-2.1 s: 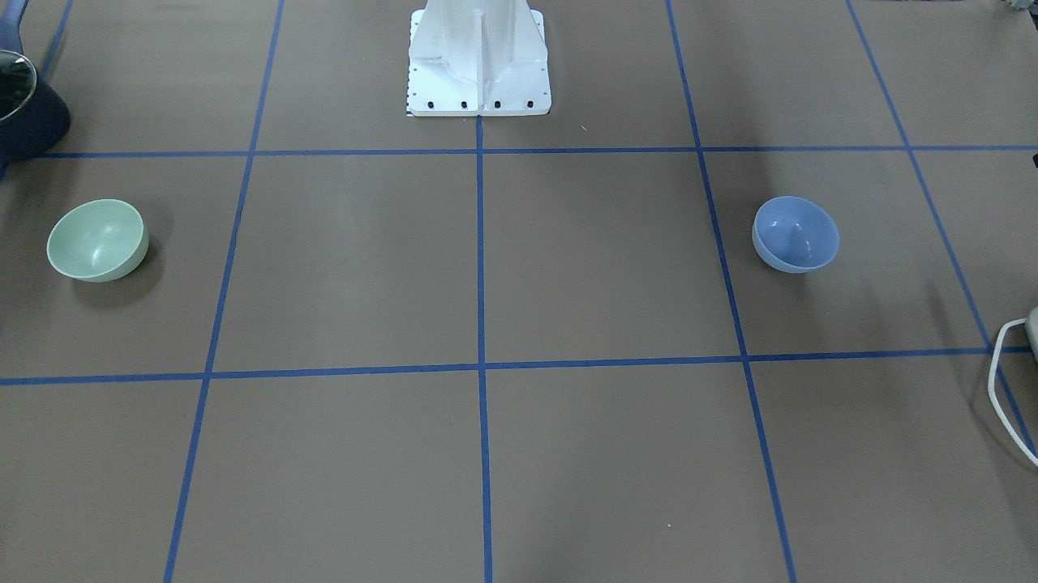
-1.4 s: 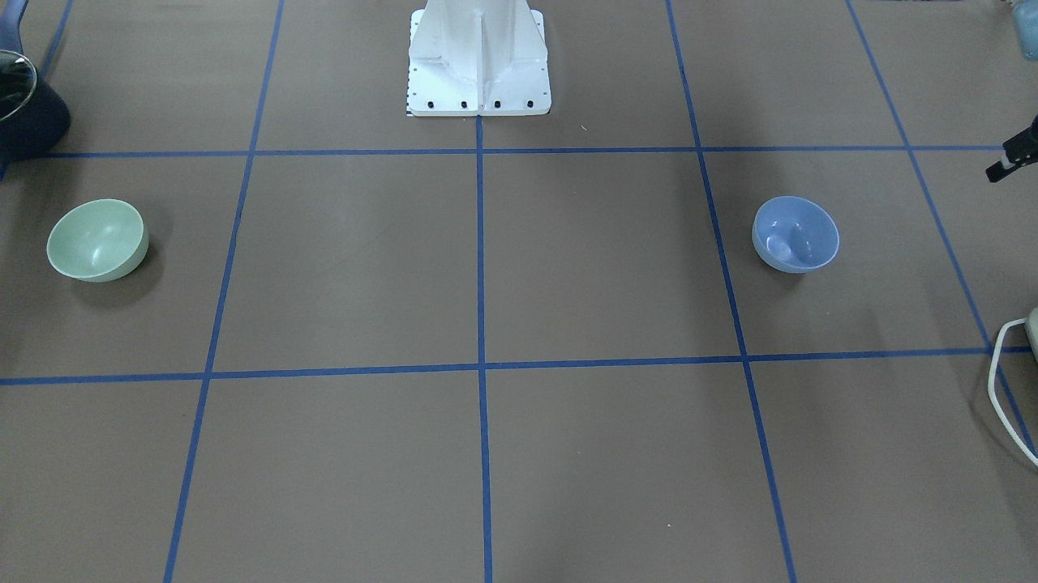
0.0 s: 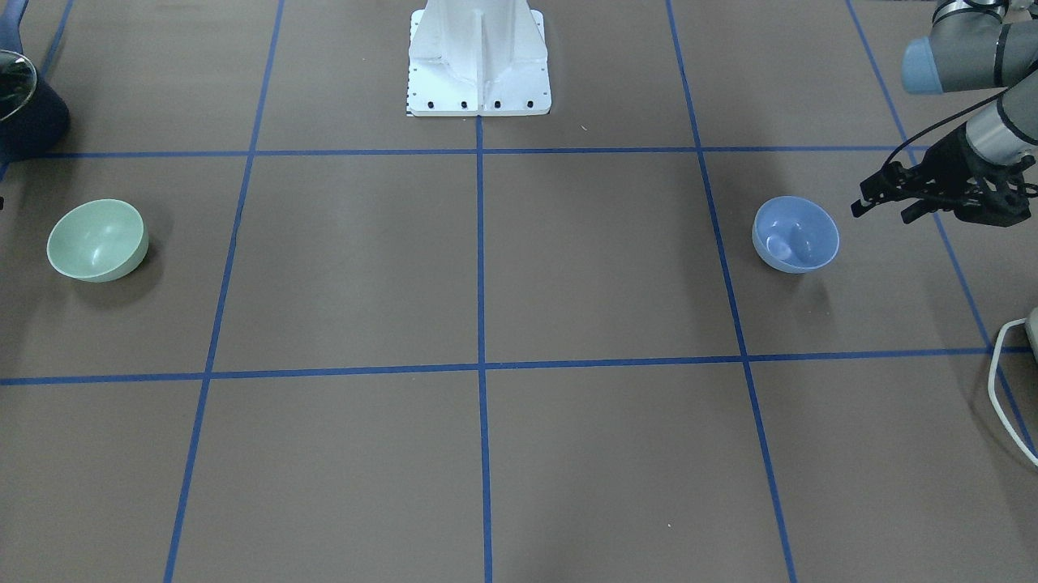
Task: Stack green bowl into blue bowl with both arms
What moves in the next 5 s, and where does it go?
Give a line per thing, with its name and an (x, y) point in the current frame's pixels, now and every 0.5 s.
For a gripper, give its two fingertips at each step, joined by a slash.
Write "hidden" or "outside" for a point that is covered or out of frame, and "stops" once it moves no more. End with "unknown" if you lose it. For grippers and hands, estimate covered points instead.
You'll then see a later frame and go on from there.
blue bowl: (795, 235) (795, 235) (795, 235) (795, 235) (795, 235) (795, 235) (795, 235) (789, 236) (782, 236) (768, 233) (754, 229)
robot's left gripper: (875, 224)/(829, 218) (856, 226)/(815, 221) (849, 232)/(814, 228) (846, 234)/(812, 230) (838, 236)/(810, 233) (832, 240)/(807, 237) (829, 242)/(807, 239) (814, 241)/(812, 241) (811, 240)/(809, 240) (803, 241)/(801, 241) (783, 232)/(781, 232)
robot's right gripper: (17, 205)/outside (36, 209)/outside (60, 221)/(16, 238) (62, 225)/(26, 239) (65, 232)/(36, 244) (69, 243)/(44, 253) (73, 249)/(51, 258) (69, 254)/(60, 258) (65, 260)/(61, 261) (67, 267)/(64, 269) (72, 267)/(69, 268)

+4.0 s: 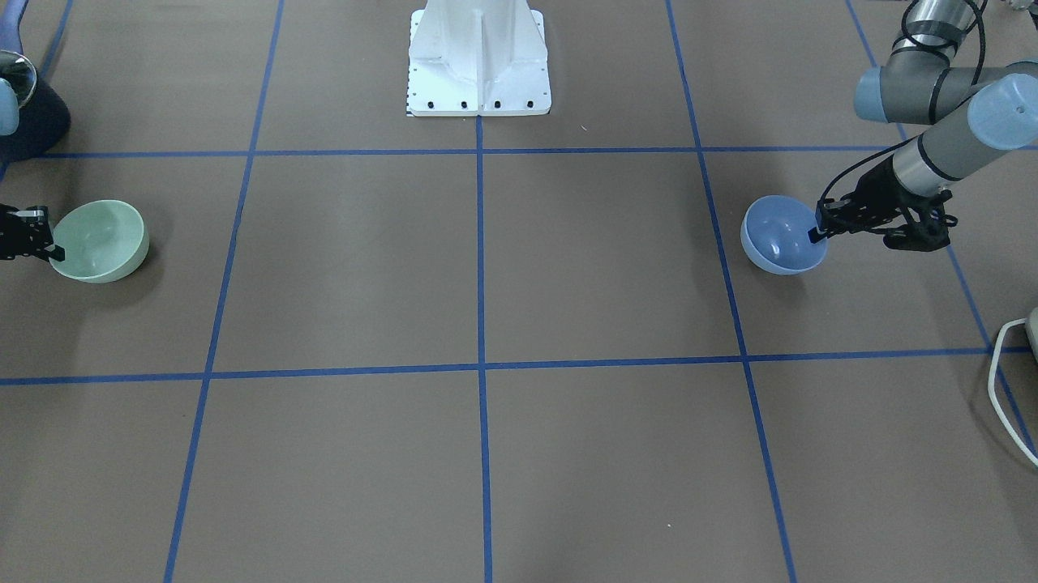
green bowl: (99, 241) (103, 244) (108, 247) (118, 251) (138, 264) (201, 258) (290, 242) (362, 223) (396, 213) (433, 219) (469, 236)
blue bowl: (783, 236) (769, 233) (755, 229) (711, 233) (628, 232) (560, 242) (502, 259) (492, 264) (487, 267) stops
robot's left gripper: (811, 240)/(809, 240) (804, 241)/(802, 241) (785, 232)/(784, 232) (742, 236)/(740, 236) (645, 234)/(643, 234) (568, 242)/(566, 243) (534, 256)/(532, 256) (525, 260)/(523, 260) (534, 262)/(513, 265) (601, 263)/(550, 263) (656, 274)/(606, 271)
robot's right gripper: (66, 259)/(61, 261) (66, 267)/(63, 268) (71, 267)/(69, 268) (81, 271)/(78, 272) (98, 289)/(95, 290) (171, 286)/(168, 288) (259, 259)/(256, 261) (322, 241)/(319, 242) (369, 229)/(365, 230) (408, 228)/(404, 229) (433, 263)/(430, 264)

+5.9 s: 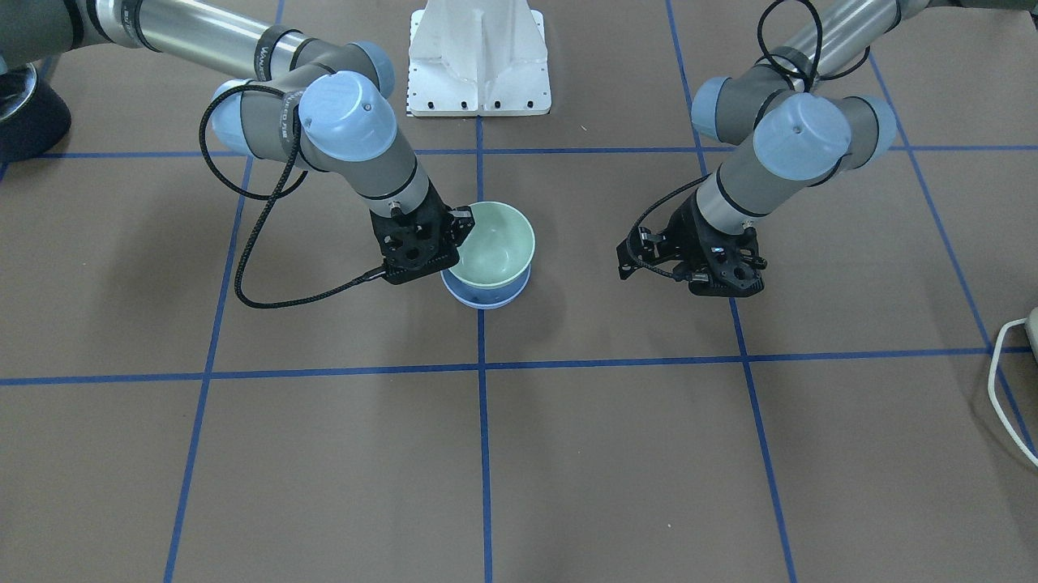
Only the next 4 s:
robot's left gripper: (671, 278)/(621, 275) (672, 278)/(622, 276) (672, 278)/(622, 276) (673, 278)/(622, 276) (703, 283)/(649, 278) (825, 292)/(768, 280) (949, 263)/(887, 250) (1012, 228)/(950, 219) outside/(1002, 204)
robot's right gripper: (451, 266)/(448, 267) (447, 270)/(444, 271) (450, 270)/(437, 274) (472, 256)/(416, 276) (420, 279)/(358, 301) (267, 319)/(198, 337) (69, 318)/outside outside outside

